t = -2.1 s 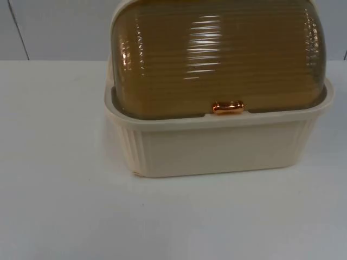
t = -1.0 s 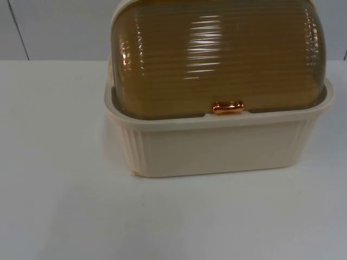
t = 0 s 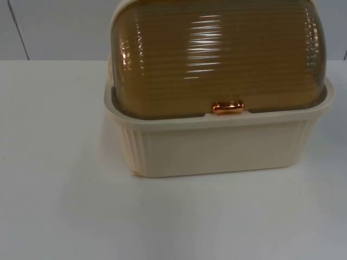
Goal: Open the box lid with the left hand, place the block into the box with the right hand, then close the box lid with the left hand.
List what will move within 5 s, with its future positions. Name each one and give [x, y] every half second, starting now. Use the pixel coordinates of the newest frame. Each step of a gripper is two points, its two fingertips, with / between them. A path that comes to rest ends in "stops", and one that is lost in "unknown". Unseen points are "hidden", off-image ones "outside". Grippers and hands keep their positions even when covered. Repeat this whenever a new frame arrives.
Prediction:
robot's left gripper: outside outside outside outside/[192, 10] [251, 63]/[246, 136] [241, 87]/[242, 153] [242, 113]/[242, 115] [237, 139]/[237, 139] [230, 106]/[230, 106] [240, 129]/[240, 129] [231, 123]/[231, 123]

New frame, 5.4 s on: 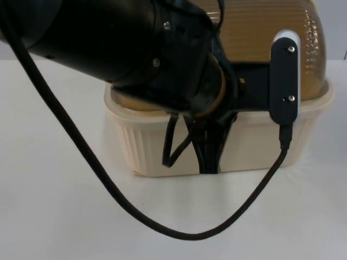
translucent amber box lid with copper handle: [219, 52] [218, 35] [218, 20] [217, 19] stops
robot's left gripper: [223, 117]/[223, 117] [218, 89]/[218, 89] [206, 46]/[206, 46] [195, 27]/[195, 27] [249, 72]/[249, 72] outside outside outside outside outside outside

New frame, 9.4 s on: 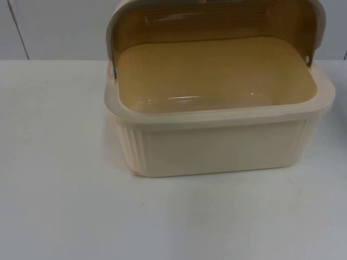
red block: hidden hidden hidden [280, 41] [254, 58] hidden hidden hidden hidden hidden hidden
robot's right gripper: outside outside outside [269, 51]/[297, 45] [241, 63]/[265, 56] [227, 72]/[270, 59] [246, 63]/[292, 48] outside outside outside outside

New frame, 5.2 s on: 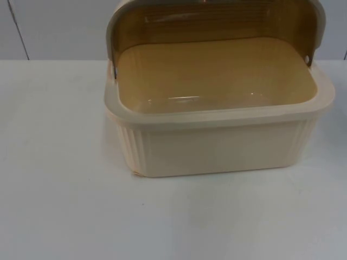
translucent amber box lid with copper handle: [216, 17] [216, 17] [216, 17] [216, 17] [216, 17] [216, 17] [216, 17] [216, 17] [217, 14] [218, 26] [219, 57]
robot's left gripper: outside outside outside outside outside outside outside outside [227, 6]/[227, 6] [230, 45]/[230, 45] [231, 89]/[231, 89]

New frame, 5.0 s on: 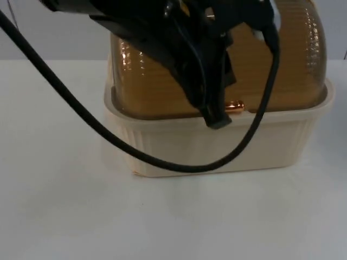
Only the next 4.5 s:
robot's left gripper: [231, 89]/[231, 89] outside outside outside outside outside outside outside stops

